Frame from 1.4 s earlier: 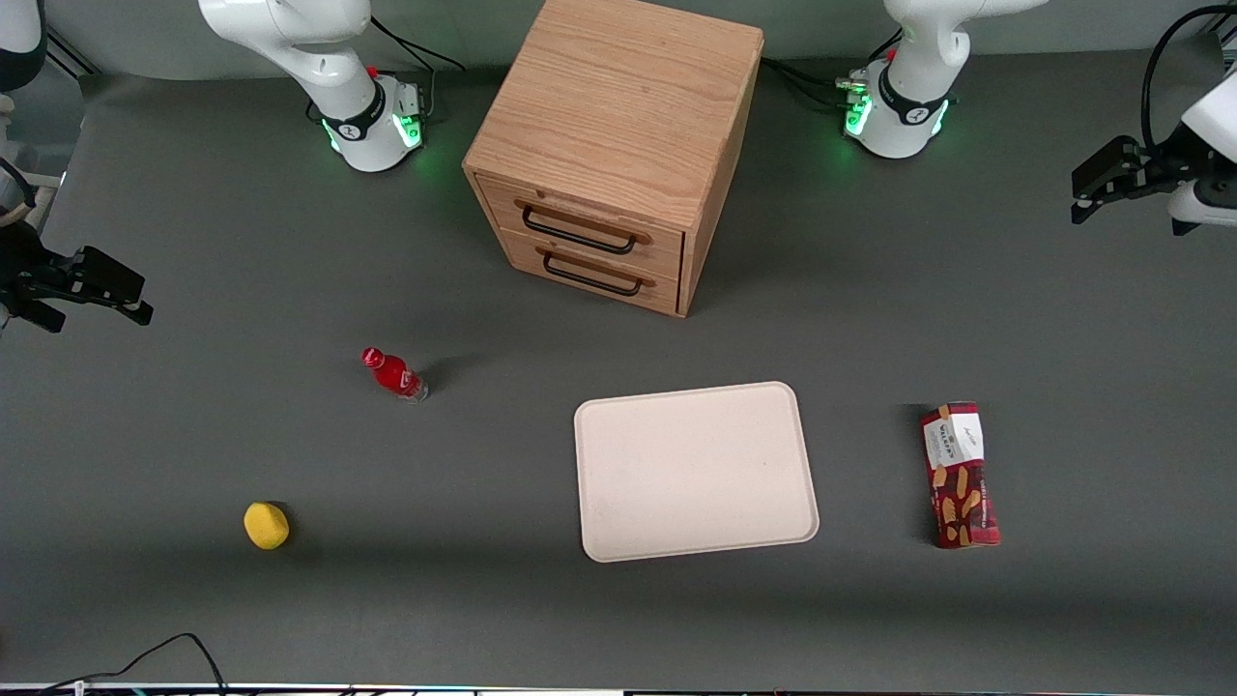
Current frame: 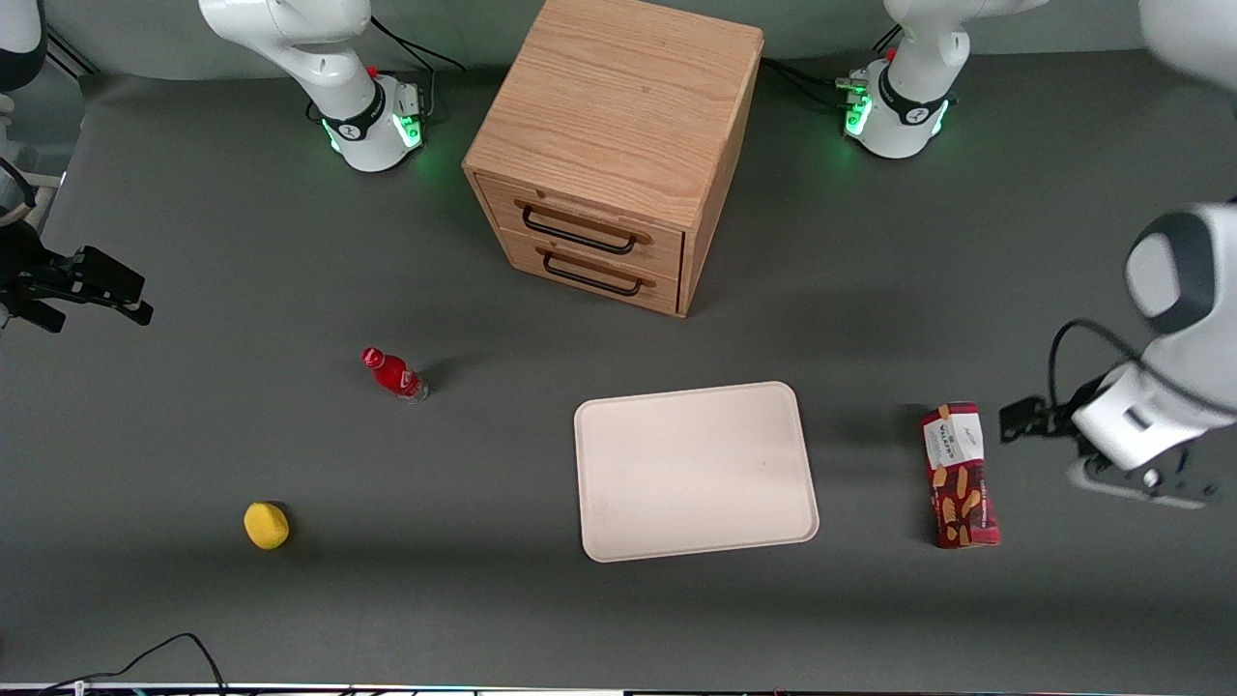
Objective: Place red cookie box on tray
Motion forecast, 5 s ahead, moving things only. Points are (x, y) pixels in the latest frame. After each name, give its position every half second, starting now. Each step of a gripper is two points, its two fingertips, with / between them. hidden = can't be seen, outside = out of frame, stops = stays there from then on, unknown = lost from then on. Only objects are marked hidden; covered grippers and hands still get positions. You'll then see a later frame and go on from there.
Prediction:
red cookie box: (961, 476) (961, 476) (961, 476) (933, 464) (890, 445) (848, 427) (814, 431) (783, 429) (784, 439) stops
gripper: (1005, 439)/(1076, 451) (957, 491)/(1020, 501) (935, 494)/(993, 504) (953, 504)/(974, 507) (974, 484)/(977, 484) (851, 429)/(855, 428) (808, 437)/(812, 436) (786, 435)/(789, 435) (767, 445)/(813, 439) (894, 417)/(970, 416) (964, 310)/(1048, 314)

